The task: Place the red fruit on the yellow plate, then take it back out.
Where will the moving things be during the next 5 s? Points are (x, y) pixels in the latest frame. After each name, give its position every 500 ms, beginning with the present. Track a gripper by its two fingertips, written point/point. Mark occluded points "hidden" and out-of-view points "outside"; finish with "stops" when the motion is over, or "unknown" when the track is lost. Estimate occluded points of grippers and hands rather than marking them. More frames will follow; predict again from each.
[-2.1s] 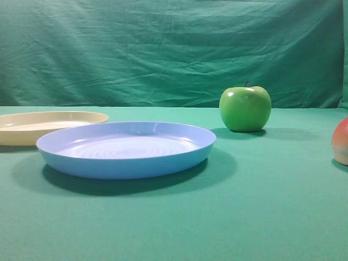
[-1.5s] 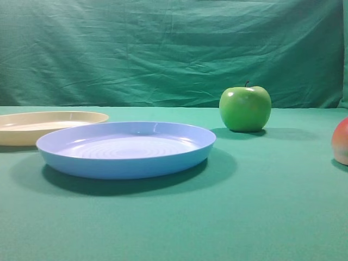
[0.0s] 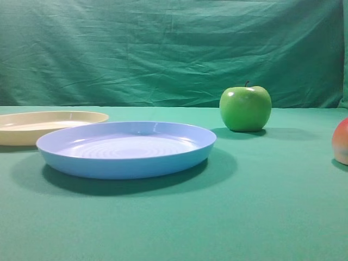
red fruit: (347, 141) (347, 141) (347, 141) (347, 141) (347, 141) (337, 124) (310, 87) (211, 8) (91, 48) (52, 87) (45, 104)
black robot gripper: outside outside outside outside (345, 136)/(347, 132) (334, 127)/(343, 121) (322, 117)/(337, 109) outside (52, 61)/(83, 57) (34, 93)/(73, 88) outside

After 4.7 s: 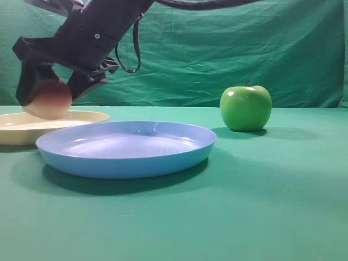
red fruit: (47, 99) (44, 108) (42, 114) stops

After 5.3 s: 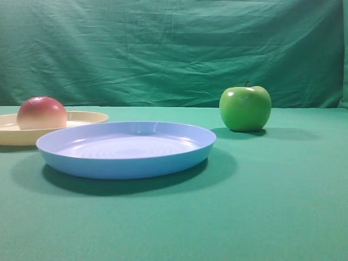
red fruit: (42, 114) (42, 114) (42, 114) (42, 114) (42, 114) (42, 114) (42, 114) (42, 114) (42, 114) (44, 109) (73, 85)
black robot gripper: outside outside outside outside outside outside (99, 16)/(119, 19) (32, 59)/(85, 65) (5, 101)/(68, 101) (20, 118)/(69, 113) (62, 94)/(91, 83)

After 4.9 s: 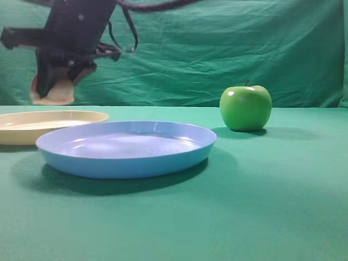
red fruit: (52, 88) (138, 76) (224, 64) (310, 52) (336, 100) hidden hidden hidden hidden hidden hidden
black robot gripper: (41, 97)/(72, 86) (126, 84)/(154, 73) (210, 72)/(236, 61) (295, 59)/(318, 48) outside (333, 127)/(347, 122) (334, 64)/(347, 60) outside outside outside outside

